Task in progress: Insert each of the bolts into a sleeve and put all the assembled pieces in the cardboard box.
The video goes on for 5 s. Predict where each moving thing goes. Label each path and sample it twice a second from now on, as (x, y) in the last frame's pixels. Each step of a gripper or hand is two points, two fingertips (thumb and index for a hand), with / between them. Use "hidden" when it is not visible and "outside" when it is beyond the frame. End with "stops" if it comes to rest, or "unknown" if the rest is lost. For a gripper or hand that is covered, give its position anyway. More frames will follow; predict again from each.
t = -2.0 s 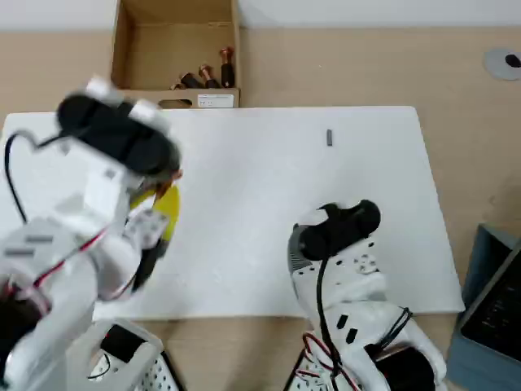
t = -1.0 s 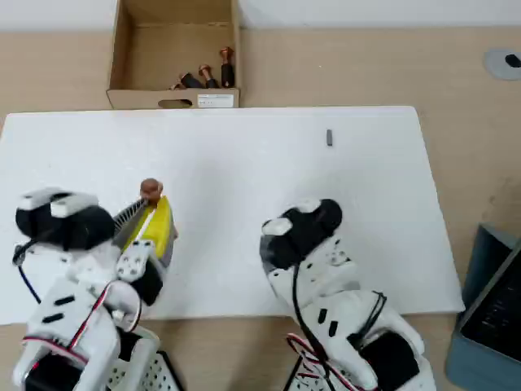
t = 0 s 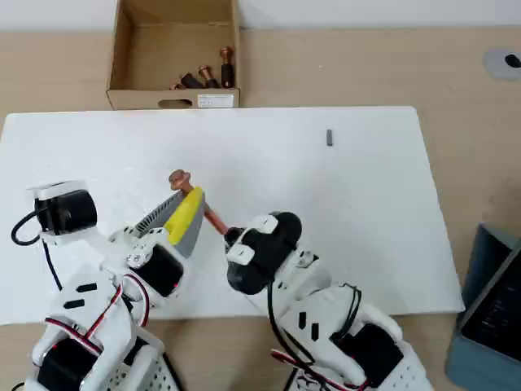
copper bolt: (200, 203) (208, 207) (216, 212) (219, 213) (220, 213) (230, 222) (235, 228) (236, 233) (240, 231) (279, 220) hidden
left gripper: (183, 191)/(199, 187) (193, 196)/(208, 192) (203, 201)/(217, 198) (206, 203)/(223, 202) (205, 203)/(222, 201) (217, 213)/(235, 213) (223, 216)/(244, 224) (214, 201)/(252, 218) (191, 190)/(198, 193) (121, 187)/(129, 187) (127, 202)/(135, 203)
right gripper: (228, 244)/(242, 233) (227, 242)/(242, 231) (225, 241)/(242, 230) (225, 241)/(242, 231) (227, 237)/(245, 224) (229, 236)/(247, 222) (230, 235)/(248, 222) (230, 237)/(248, 223) (232, 235)/(252, 219) (267, 232)/(286, 220) (263, 187)/(281, 177)

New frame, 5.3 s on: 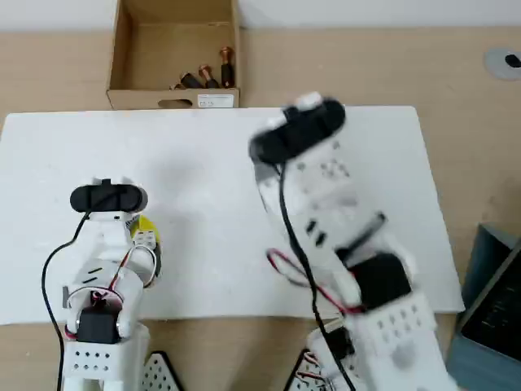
right gripper: (260, 160)/(278, 151) (240, 126)/(257, 117) (220, 92)/(235, 84) (204, 67)/(219, 59) (207, 74)/(221, 66) (203, 68)/(224, 56) (207, 54)/(227, 43) (245, 42)/(265, 31) (310, 43)/(331, 33) (386, 94)/(406, 89) (380, 146)/(397, 143)

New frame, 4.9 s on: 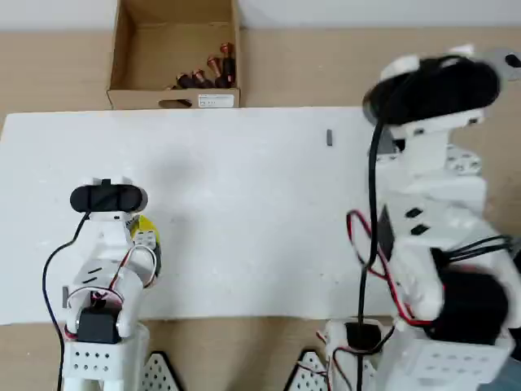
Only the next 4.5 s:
right gripper: (386, 137)/(404, 134) (357, 185)/(370, 182) (333, 224)/(342, 222) (330, 229)/(338, 226) stops
human hand: outside outside outside outside outside outside outside (492, 388)/(493, 353) (497, 389)/(498, 359) (502, 389)/(503, 365)

